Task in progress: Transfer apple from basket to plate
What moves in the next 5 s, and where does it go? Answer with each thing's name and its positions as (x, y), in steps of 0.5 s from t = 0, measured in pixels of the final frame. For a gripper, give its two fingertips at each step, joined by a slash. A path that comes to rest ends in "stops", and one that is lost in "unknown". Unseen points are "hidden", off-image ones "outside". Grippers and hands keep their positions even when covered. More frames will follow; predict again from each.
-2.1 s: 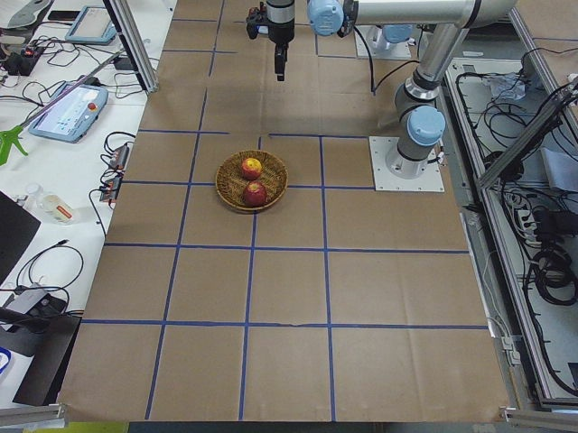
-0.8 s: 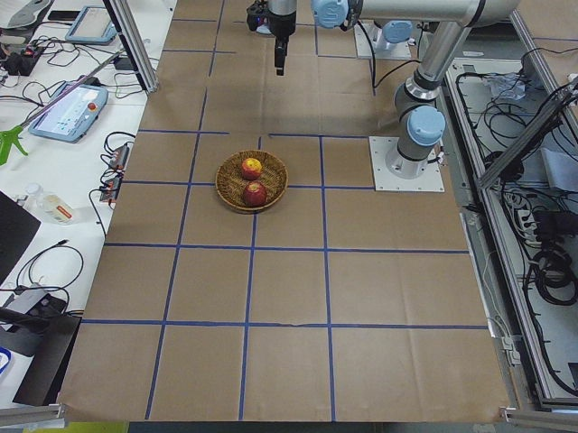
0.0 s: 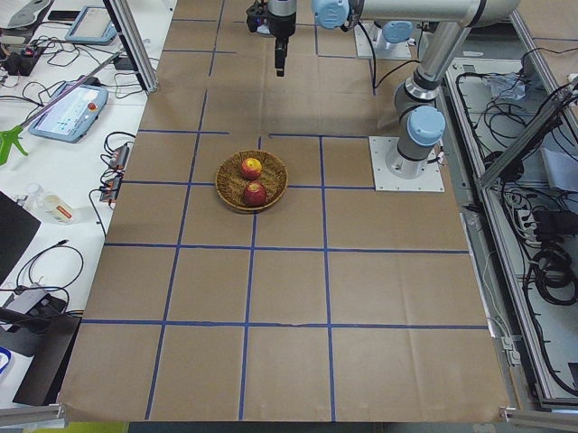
red and yellow apple: (251, 168) (251, 168) (251, 168) (251, 168) (251, 168) (251, 168) (250, 163) (249, 159) (254, 132) (263, 107) (269, 87)
robot's left gripper: (281, 77)/(283, 59) (276, 86)/(278, 68) (261, 126)/(266, 107) (255, 161)/(261, 142) (248, 171)/(256, 152) (248, 177)/(256, 158) (249, 182)/(256, 164) (249, 175)/(254, 164) (253, 130)/(256, 120) (266, 99)/(267, 90) (270, 96)/(271, 88)

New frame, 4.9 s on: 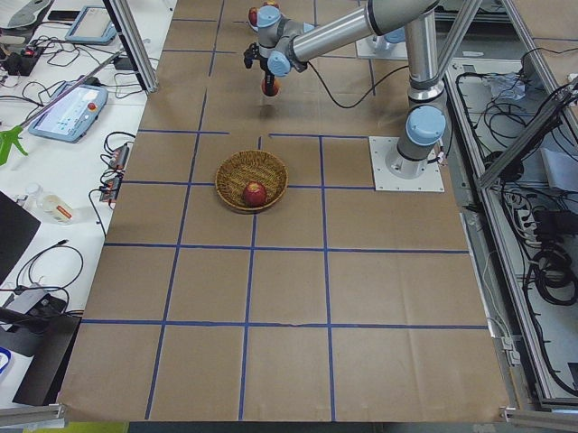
robot's left gripper: (270, 97)/(271, 89) (266, 93)/(268, 85) (265, 92)/(267, 84) (265, 94)/(267, 85) (263, 90)/(266, 76) (263, 74)/(267, 60) (278, 66)/(280, 50) (291, 59)/(292, 42) (293, 55)/(294, 36) (297, 62)/(298, 43) (298, 68)/(298, 49)
robot's right gripper: outside outside outside outside outside outside outside (263, 17)/(266, 4) (254, 50)/(258, 37) (255, 75)/(259, 61) (261, 86)/(264, 72)

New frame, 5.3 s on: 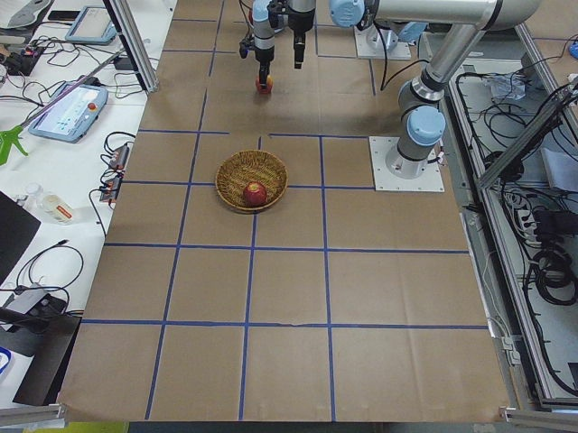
red and yellow apple: (264, 84) (262, 70) (260, 55) (260, 40) (266, 17) (270, 2) (270, 4) stops
robot's right gripper: (264, 88)/(267, 75) (264, 89)/(267, 78) (258, 80)/(261, 72) (258, 40)/(260, 33) (263, 2)/outside outside (273, 3)/outside (271, 5)/outside (270, 5)/outside (267, 1)/outside outside

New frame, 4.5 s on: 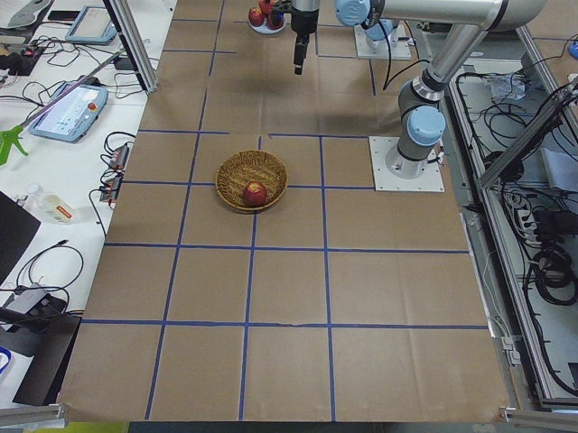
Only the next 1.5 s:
robot's right gripper: (267, 2)/outside outside outside outside

